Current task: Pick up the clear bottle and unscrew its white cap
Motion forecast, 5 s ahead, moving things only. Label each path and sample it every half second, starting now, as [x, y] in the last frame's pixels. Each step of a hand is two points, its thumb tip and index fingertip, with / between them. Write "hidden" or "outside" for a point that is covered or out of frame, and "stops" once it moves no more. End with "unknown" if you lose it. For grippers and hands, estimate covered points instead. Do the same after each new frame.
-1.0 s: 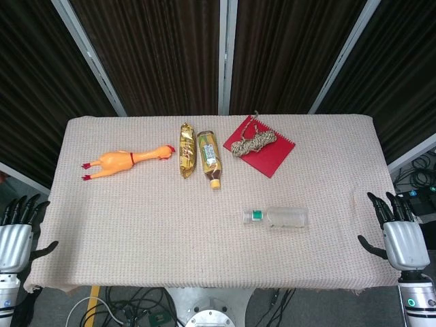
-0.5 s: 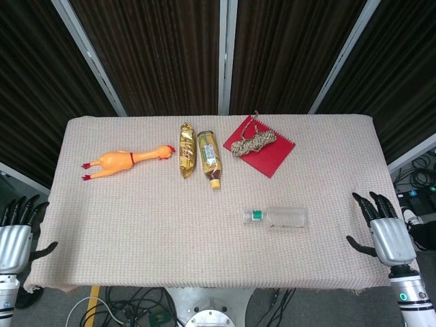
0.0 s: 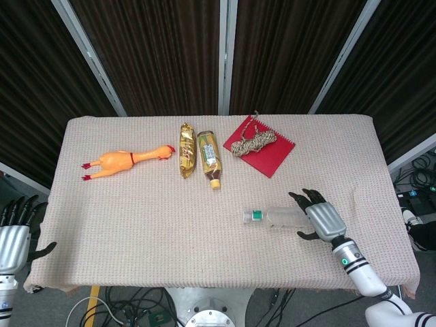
clear plastic bottle with green label: [277, 217] [277, 217] [276, 215] [257, 212] [226, 211] [216, 211] [213, 212] stops
white bottle cap: [246, 217] [246, 217] [244, 213] [224, 208] [190, 210] [179, 211] [177, 211] [175, 213] stops
left robot hand: [56, 243]/[47, 203] [55, 245]/[46, 204] [58, 242]/[50, 201] [89, 221]/[87, 179] [139, 221]/[145, 180] [168, 220]/[176, 180] [174, 220]/[183, 180] [176, 222]/[185, 180] [175, 222]/[185, 182] stops
right robot hand: [298, 232]/[289, 193] [290, 229]/[282, 198] [284, 226]/[279, 203] [264, 223]/[260, 200] [234, 222]/[228, 199] [224, 222]/[218, 199] [222, 223]/[216, 200] stops

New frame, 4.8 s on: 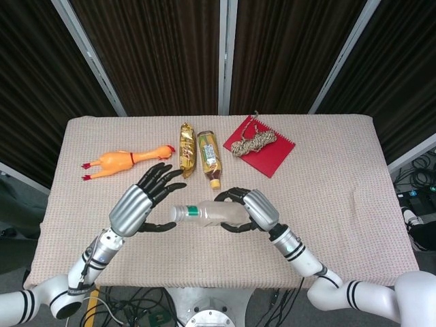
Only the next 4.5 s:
clear plastic bottle with green label: [211, 213] [210, 215] [213, 212] [213, 212] [213, 212] [214, 211] [221, 208] [241, 205] [246, 209] [244, 211]
white bottle cap: [174, 214] [172, 215] [175, 212] [175, 212] [175, 212] [174, 211] [168, 209] [155, 216] [153, 220] [156, 221]
left robot hand: [176, 223]/[186, 185] [176, 224]/[187, 186] [174, 225]/[184, 191] [174, 223]/[182, 198] [174, 220]/[181, 204] [174, 219]/[179, 205] [167, 217]/[172, 203] [153, 223]/[159, 210] [140, 222]/[149, 196] [110, 217]/[113, 182]
right robot hand: [221, 224]/[215, 200] [219, 225]/[213, 202] [222, 223]/[216, 200] [222, 223]/[216, 200] [222, 223]/[216, 199] [223, 222]/[218, 199] [230, 220]/[225, 196] [250, 217]/[244, 194] [255, 219]/[248, 198] [263, 222]/[254, 191]

